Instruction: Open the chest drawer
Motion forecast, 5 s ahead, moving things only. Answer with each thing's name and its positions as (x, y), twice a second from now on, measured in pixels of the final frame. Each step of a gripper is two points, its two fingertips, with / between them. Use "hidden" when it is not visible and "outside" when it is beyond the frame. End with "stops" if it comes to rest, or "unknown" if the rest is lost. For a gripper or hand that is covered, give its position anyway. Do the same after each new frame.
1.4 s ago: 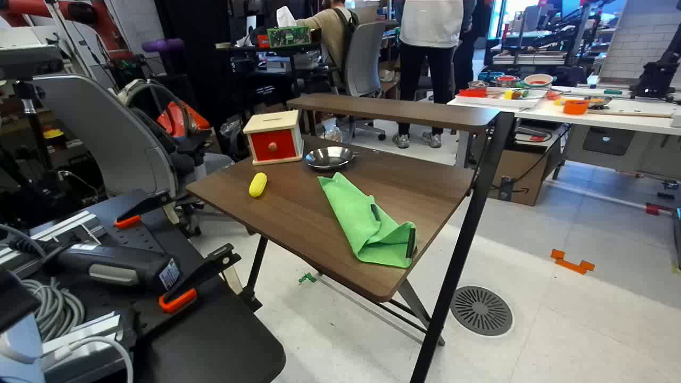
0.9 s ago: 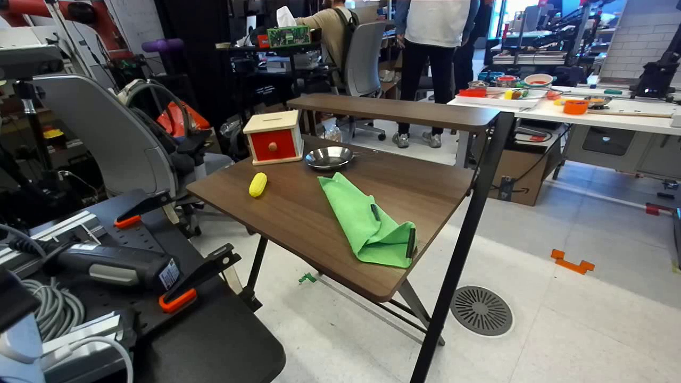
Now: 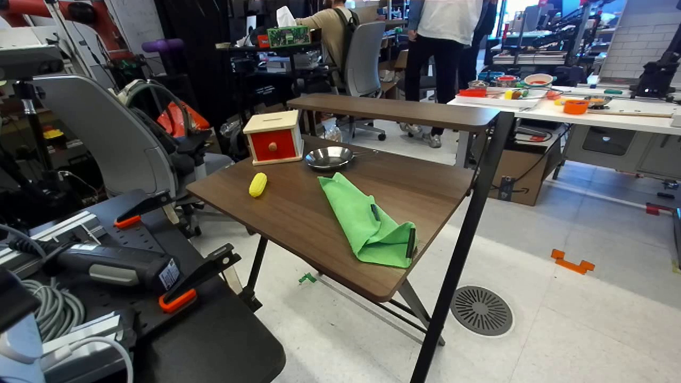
gripper: (213, 14)/(187, 11) (257, 78)/(224, 70) (274, 119)/(241, 114) (283, 141)/(249, 141) (290, 141)/(258, 144) (292, 144)/(263, 146) (288, 149)/(264, 151) (281, 153)/(272, 154) (280, 154)/(272, 155) (279, 160)/(271, 161) (278, 163)/(269, 163)

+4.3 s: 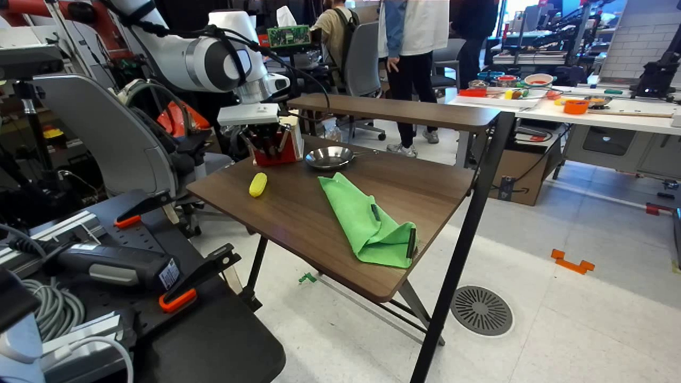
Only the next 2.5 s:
gripper: (280, 158)/(271, 159) (278, 163)/(269, 163) (285, 164)/(268, 165) (298, 162)/(267, 163) (296, 141)/(265, 142) unknown

